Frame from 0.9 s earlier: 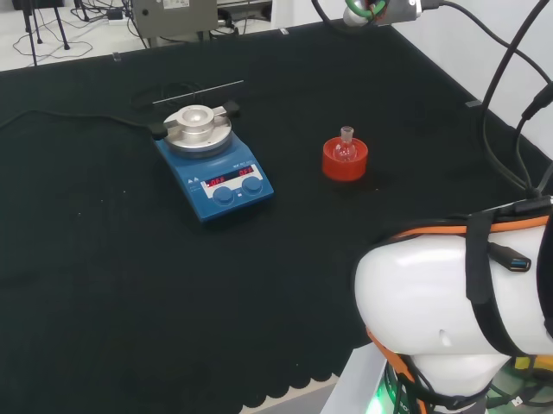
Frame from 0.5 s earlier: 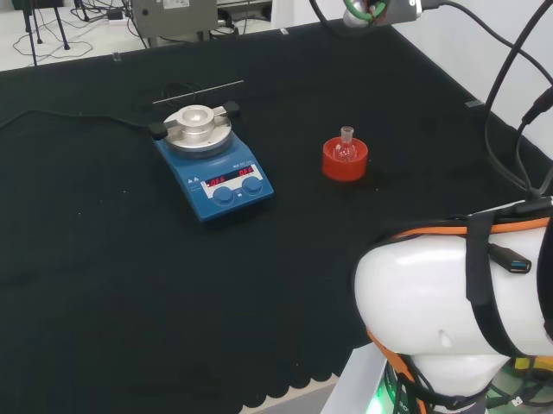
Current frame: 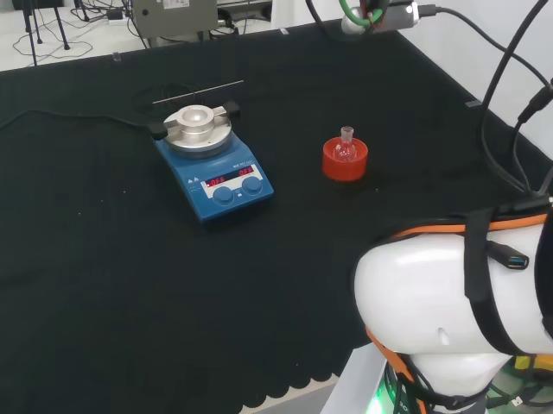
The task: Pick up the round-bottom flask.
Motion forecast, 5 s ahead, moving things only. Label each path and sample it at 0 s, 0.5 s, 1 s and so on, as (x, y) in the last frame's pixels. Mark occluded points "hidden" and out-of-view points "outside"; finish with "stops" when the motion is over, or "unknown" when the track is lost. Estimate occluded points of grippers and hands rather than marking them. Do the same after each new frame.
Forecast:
robot's hand: outside outside outside (318, 29) (324, 58) (336, 72) (336, 105) (344, 123) (346, 127) stops

